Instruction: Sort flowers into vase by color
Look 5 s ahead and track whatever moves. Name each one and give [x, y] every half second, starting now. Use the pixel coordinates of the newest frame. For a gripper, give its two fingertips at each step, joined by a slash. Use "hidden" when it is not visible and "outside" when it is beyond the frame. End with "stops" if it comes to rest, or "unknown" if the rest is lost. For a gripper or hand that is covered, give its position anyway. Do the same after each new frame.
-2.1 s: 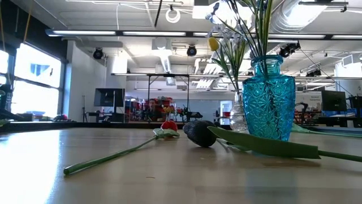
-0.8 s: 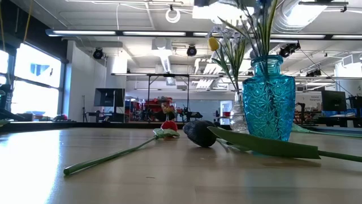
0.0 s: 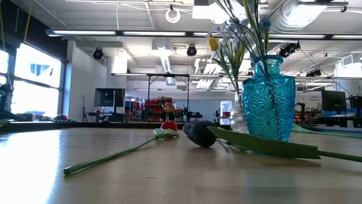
flower with dark green stem: [258, 31] [269, 43] [270, 45] [268, 45] [268, 45] stops
robot's right gripper: outside outside outside outside outside [351, 50]/[361, 54] [315, 108]/[325, 107] [307, 121]/[316, 119] [312, 134]/[319, 131] [314, 136]/[314, 136] [320, 131]/[320, 131]

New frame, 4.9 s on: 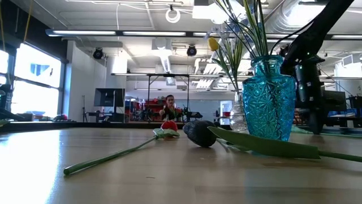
red tulip with green leaf: [316, 132] [308, 93] [278, 38] [252, 38] [241, 50] [240, 60] [242, 70] [245, 78] stops
robot's left gripper: outside outside outside outside outside outside outside outside outside outside [256, 86]/[263, 81]
robot's right gripper: [318, 135]/[318, 135] [313, 103]/[313, 103] [278, 24]/[278, 24] [245, 33]/[245, 33] [237, 46]/[237, 46] [237, 53]/[237, 53] [238, 56]/[241, 58] [261, 46]/[266, 52] [281, 17]/[286, 28] [287, 6]/[289, 19] [296, 9]/[296, 21]

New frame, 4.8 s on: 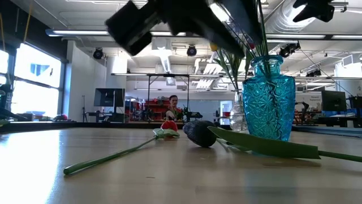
black tulip with broad leaf: [266, 145] [266, 145] [266, 145] [245, 129] [225, 113] [205, 97] hidden [292, 3] [276, 13] [268, 26] [269, 29]
red tulip with long stem: [136, 147] [136, 147] [136, 147] [136, 147] [136, 147] [136, 147] [116, 142] [109, 140] stops
robot's left gripper: [243, 58]/[255, 49] [252, 107]/[267, 97] [211, 139]/[237, 128] [206, 147]/[218, 143] [209, 131]/[209, 131] [183, 33]/[183, 33] outside outside outside outside outside
robot's right gripper: [294, 8]/[294, 21] [301, 5]/[299, 19] [306, 1]/[303, 16] [307, 0]/[304, 15] outside/[305, 14] outside/[309, 11] outside/[307, 3] outside outside outside outside

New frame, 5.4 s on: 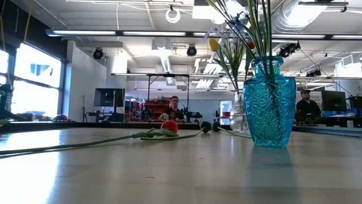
black tulip with broad leaf: [270, 34] [270, 41] [269, 45] stops
red tulip with long stem: [109, 140] [109, 140] [109, 140] [109, 140] [109, 140] [109, 140] [109, 140] [107, 127] [138, 64] [179, 17] [209, 21]
robot's left gripper: outside outside outside outside [115, 66]/[127, 55] [146, 104]/[166, 101] [148, 136]/[163, 136] [150, 124]/[151, 124] [158, 51]/[158, 51] outside outside

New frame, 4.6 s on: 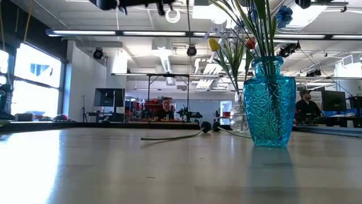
red tulip with long stem: [188, 9] [214, 24] [220, 34] [228, 38] [233, 41] [235, 45] [235, 63] [234, 71] stops
robot's left gripper: outside outside [215, 10]/[215, 10] [226, 14]/[226, 13] [231, 18]/[231, 18] [232, 11]/[232, 11] [240, 41]/[240, 41] [232, 57]/[236, 54] [221, 59]/[225, 56] [190, 58]/[192, 51] [171, 109]/[179, 103]

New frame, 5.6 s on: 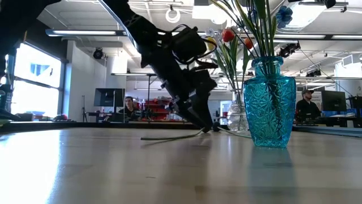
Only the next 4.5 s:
black tulip with bare stem: [183, 135] [186, 135] [188, 134] [190, 134] [190, 134] [188, 133] [178, 121] [167, 72] [147, 36] [162, 16]
robot's left gripper: [203, 126]/[210, 125] [204, 134]/[212, 132] [206, 134]/[209, 133] [207, 89]/[207, 89] [206, 93]/[208, 92] [208, 127]/[212, 128] [198, 135]/[198, 135] [198, 57]/[198, 57] [172, 35]/[172, 35] outside

